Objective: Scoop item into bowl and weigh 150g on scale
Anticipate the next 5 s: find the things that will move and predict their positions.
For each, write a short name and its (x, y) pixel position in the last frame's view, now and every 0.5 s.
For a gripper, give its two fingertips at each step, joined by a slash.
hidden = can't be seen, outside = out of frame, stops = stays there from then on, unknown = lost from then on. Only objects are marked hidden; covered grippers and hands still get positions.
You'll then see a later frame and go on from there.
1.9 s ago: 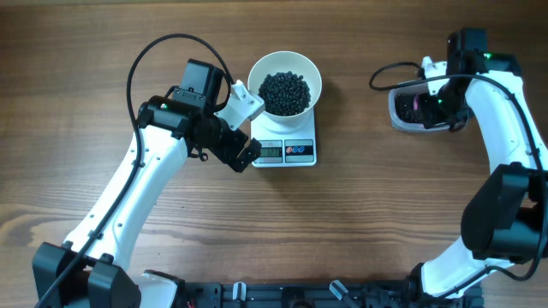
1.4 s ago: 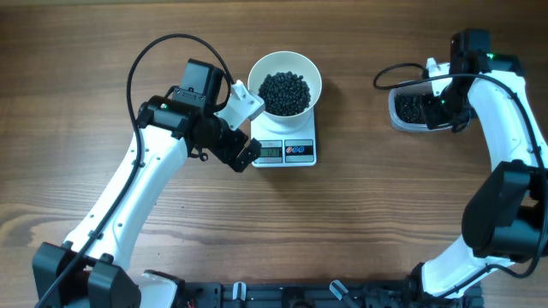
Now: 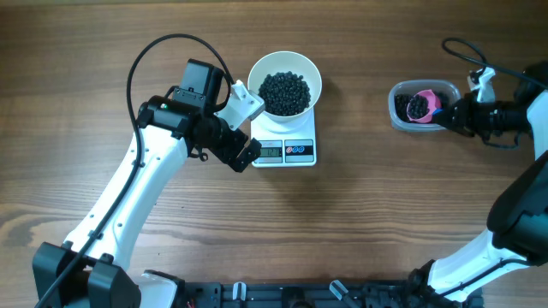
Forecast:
pink scoop with blue handle: (433, 110) (436, 91) (439, 72) (346, 48) (326, 49) (320, 48) (317, 44) (314, 48) (311, 53) (309, 53) (305, 54)
robot's right gripper: (434, 119)/(434, 119) (458, 115)/(458, 116) (440, 87)/(440, 87) (341, 62)/(342, 62) (336, 62)/(336, 62) (328, 63)/(328, 63) (327, 55)/(327, 55) (330, 57)/(330, 57) (325, 63)/(325, 62) (314, 69)/(314, 69) (316, 68)/(316, 68)

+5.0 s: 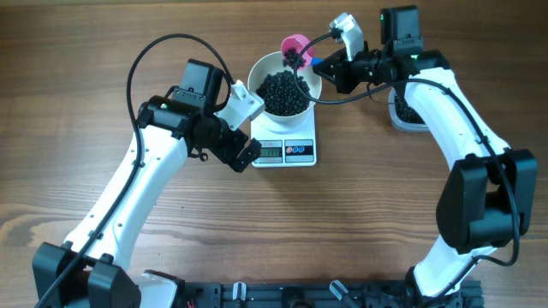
pink scoop with blue handle: (305, 54) (305, 53) (305, 53) (308, 47) (325, 39) (371, 56) (416, 92) (431, 102) (431, 104) (431, 109) (435, 113)
robot's right gripper: (316, 68)/(316, 68) (315, 66)/(315, 66) (315, 66)/(315, 66) (316, 66)/(316, 66) (340, 42)/(341, 42) (380, 65)/(381, 65) (416, 99)/(416, 99) (437, 107)/(437, 107) (430, 106)/(430, 106) (431, 109)/(439, 117) (453, 102)/(465, 114)

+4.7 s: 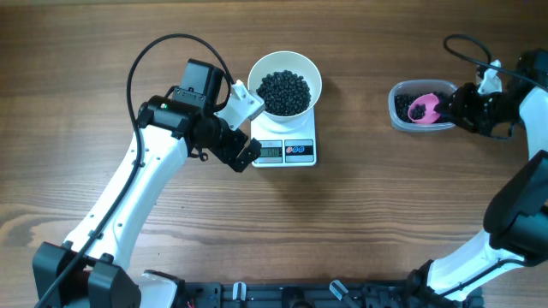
robot's right gripper: (437, 108)/(446, 115) (467, 88)/(485, 103) (444, 59)/(454, 69) (436, 102)/(447, 114) (436, 91)/(461, 113) (446, 73)/(473, 91) stops

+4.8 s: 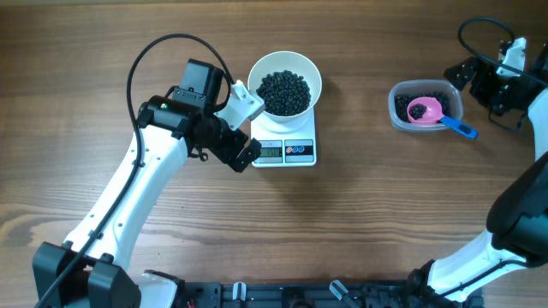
robot's right gripper: (446, 73)/(473, 91) (446, 73)/(473, 91) (446, 73)/(473, 91) (441, 42)/(482, 51) (459, 58)/(521, 55) (464, 119)/(538, 106) (442, 161)/(515, 144) (428, 182)/(500, 164) (417, 175)/(484, 152) (414, 177)/(479, 158) (398, 159)/(452, 145)

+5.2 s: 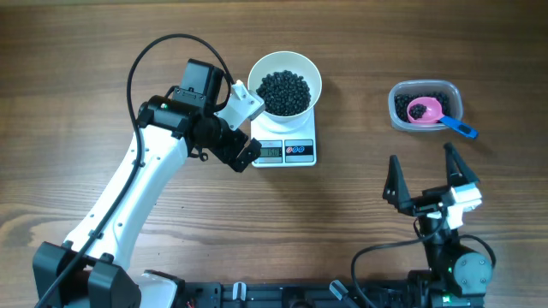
robot's left gripper: (227, 127)/(258, 155) (227, 127)/(258, 155) (227, 127)/(258, 155) (227, 127)/(258, 155) (227, 127)/(258, 155) (227, 127)/(258, 155) (227, 127)/(258, 155) (229, 128)/(259, 156) (202, 103)/(243, 141) (173, 128)/(226, 169) (180, 155)/(231, 192)
robot's right gripper: (394, 156)/(445, 145) (384, 162)/(430, 154) stops

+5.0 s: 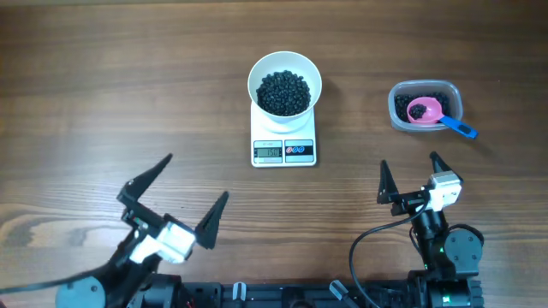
robot's left gripper: (180, 155)/(231, 192) (184, 167)/(232, 200) (133, 153)/(195, 173) (137, 150)/(189, 163) (151, 158)/(195, 159) (155, 164)/(198, 164) stops

